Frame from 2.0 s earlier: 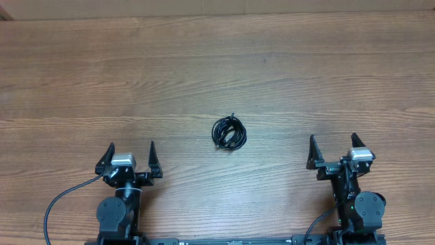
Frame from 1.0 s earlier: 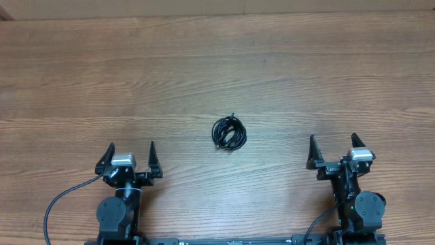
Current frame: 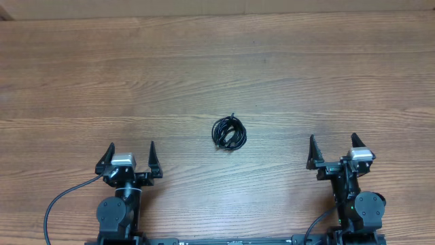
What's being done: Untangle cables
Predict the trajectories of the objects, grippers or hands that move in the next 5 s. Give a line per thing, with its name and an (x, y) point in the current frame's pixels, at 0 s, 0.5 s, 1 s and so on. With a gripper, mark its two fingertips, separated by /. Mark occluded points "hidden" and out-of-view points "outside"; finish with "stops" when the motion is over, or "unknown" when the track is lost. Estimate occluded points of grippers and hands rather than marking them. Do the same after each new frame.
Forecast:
robot's left gripper: (115, 145)/(151, 142) (129, 143)/(162, 144) (109, 128)/(147, 141) (131, 100)/(169, 104) (165, 126)/(202, 125) (176, 137)/(210, 133) (180, 124)/(214, 122) (163, 108)/(200, 105) (156, 111)/(193, 106) stops
robot's right gripper: (313, 138)/(350, 135) (313, 138)/(350, 134) (313, 138)/(350, 134) (313, 138)/(351, 134) (313, 138)/(351, 134) (288, 153)/(316, 135) (314, 144)/(352, 132) (274, 122)/(294, 129) (243, 127)/(258, 130) (236, 125)/(251, 128) (236, 125)/(247, 128)

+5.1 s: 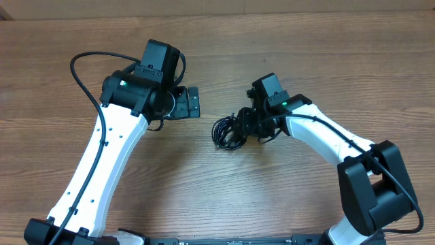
thick black cable: (229, 133) (227, 133) (227, 133) (229, 133) (227, 124) (225, 109) (233, 103) (239, 97) (234, 85) (228, 83) (223, 82)
thin black cable: (229, 133) (227, 133) (227, 134) (228, 136) (225, 131) (222, 123) (233, 122) (240, 120) (235, 111) (226, 107) (217, 104)
small coiled black cable: (228, 135) (226, 135) (226, 135) (228, 136) (225, 129) (224, 120) (234, 121) (241, 118) (237, 108) (228, 104) (218, 102)
robot's left gripper: (156, 111)/(193, 106) (156, 111)/(193, 106) (156, 111)/(193, 106) (158, 112)/(194, 106) (165, 117)/(201, 110) (164, 118)/(200, 111) (162, 118)/(198, 111) (161, 120)/(197, 113) (179, 121)/(213, 118) (203, 111)/(234, 114) (212, 108)/(220, 108)
robot's right gripper: (234, 128)/(244, 130) (232, 128)/(241, 130) (236, 132)/(239, 132) (233, 124)/(233, 124) (223, 103)/(223, 103) (234, 85)/(234, 85) (234, 55)/(234, 55) (243, 40)/(243, 40) (237, 37)/(237, 37) (236, 40)/(236, 40) (236, 44)/(236, 44)

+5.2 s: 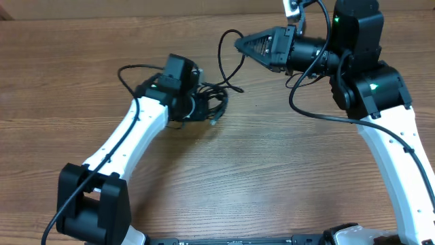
thick black cable: (220, 82) (225, 88) (233, 99) (232, 113) (233, 110) (238, 103) (243, 102) (243, 102) (256, 102) (272, 104) (274, 92)
thin black cable: (213, 103) (192, 108) (196, 115) (198, 119) (208, 105) (217, 94) (219, 92) (220, 94) (220, 96) (235, 111) (245, 120)
small coiled black cable: (213, 101) (193, 105) (197, 112) (200, 116) (210, 101) (218, 89) (220, 87) (221, 89) (221, 93) (237, 94) (248, 92)
robot's left gripper: (201, 112)/(205, 112) (177, 120)/(180, 120) (194, 129)/(196, 129) (183, 132)/(185, 131) (197, 132)/(199, 132) (207, 110)/(209, 110) (208, 106)/(209, 105) (216, 110)/(217, 109) (192, 112)/(200, 109) (188, 113)/(198, 110) (189, 114)/(203, 112)
robot's right gripper: (242, 45)/(242, 45) (296, 56)/(296, 56) (306, 72)/(306, 72) (304, 77)/(324, 88) (271, 81)/(302, 89) (252, 89)/(275, 85) (248, 94)/(261, 81) (244, 89)/(248, 84) (245, 79)/(245, 79) (268, 58)/(268, 58) (277, 40)/(277, 40)

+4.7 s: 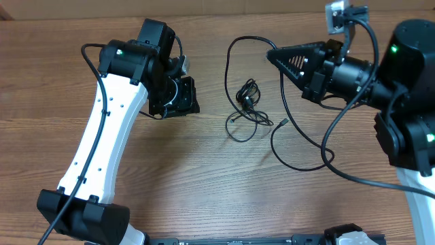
thick black cable: (275, 105) (273, 83) (274, 86) (276, 84) (296, 89) (314, 94) (311, 109) (311, 109) (303, 123) (277, 129) (265, 132)
thin black cable: (247, 121) (244, 119) (230, 134) (230, 140) (240, 135) (249, 130) (249, 130) (249, 130) (255, 135) stops
robot's left gripper: (188, 113)/(198, 110) (191, 114)/(205, 111) (190, 112)/(207, 110) (190, 111)/(208, 108) (196, 115)/(217, 114) (198, 122)/(220, 121) (213, 122)/(234, 123) (218, 127)/(238, 127) (220, 125)/(241, 126) (220, 126)/(241, 127) (240, 126)/(256, 127)
robot's right gripper: (272, 56)/(272, 56) (280, 21)/(280, 21) outside outside outside (374, 40)/(374, 40) (380, 61)/(380, 61) (365, 75)/(365, 75) (359, 92)/(359, 92) (293, 82)/(293, 82) (282, 86)/(282, 86)

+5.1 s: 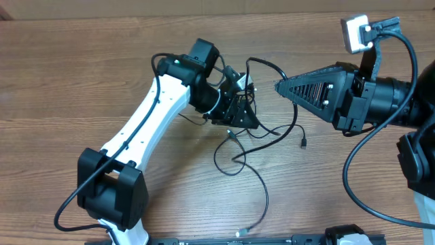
thick black cable: (264, 133) (260, 114) (242, 133) (236, 135) (232, 135) (229, 131) (226, 128) (217, 118) (203, 99) (200, 82) (199, 87)
thin black cable: (253, 137) (251, 138) (251, 141) (251, 141) (251, 141) (251, 141) (251, 141) (251, 139) (249, 132) (243, 119) (234, 113)
small coiled black cable: (243, 96) (243, 96) (243, 96) hidden hidden hidden hidden hidden hidden (235, 91) (235, 91)
robot's left gripper: (243, 124)/(257, 125) (210, 100)/(225, 100) (209, 95)/(222, 81) (207, 89)/(212, 67) (217, 87)/(220, 66) (219, 80)/(220, 71) (218, 75)/(218, 73) (206, 67)/(206, 67) (196, 37)/(196, 37) (194, 9)/(194, 9) (191, 0)/(191, 0)
robot's right gripper: (282, 87)/(282, 87) (273, 65)/(273, 65) (244, 85)/(244, 85) (230, 98)/(230, 98) (222, 94)/(222, 94) (210, 98)/(210, 98) (210, 98)/(210, 98) (199, 113)/(223, 89) (244, 92)/(273, 83) (255, 96)/(286, 96) (248, 98)/(278, 99)

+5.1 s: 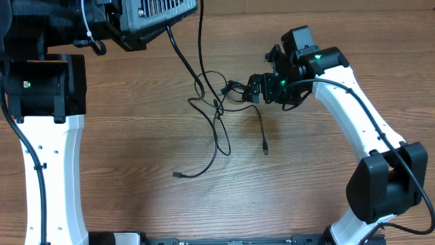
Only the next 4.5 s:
thick black cable: (198, 88) (200, 83) (215, 93) (213, 91) (198, 80) (179, 74) (165, 69) (173, 71) stops
thin black cable: (232, 112) (232, 111) (237, 119) (249, 122) (258, 118) (255, 112) (253, 108) stops
robot's left gripper: (191, 0)/(191, 0) (192, 7)/(192, 6) (222, 31)/(222, 31) (222, 35)/(222, 35) (150, 3)/(150, 3) outside outside outside stops
robot's right gripper: (245, 98)/(273, 99) (219, 92)/(244, 93) (219, 94)/(237, 97) (240, 98)/(240, 98) (348, 80)/(348, 80) (366, 87)/(366, 87) (319, 75)/(337, 89) (232, 84)/(258, 93) (221, 76)/(243, 95) (219, 81)/(232, 95)

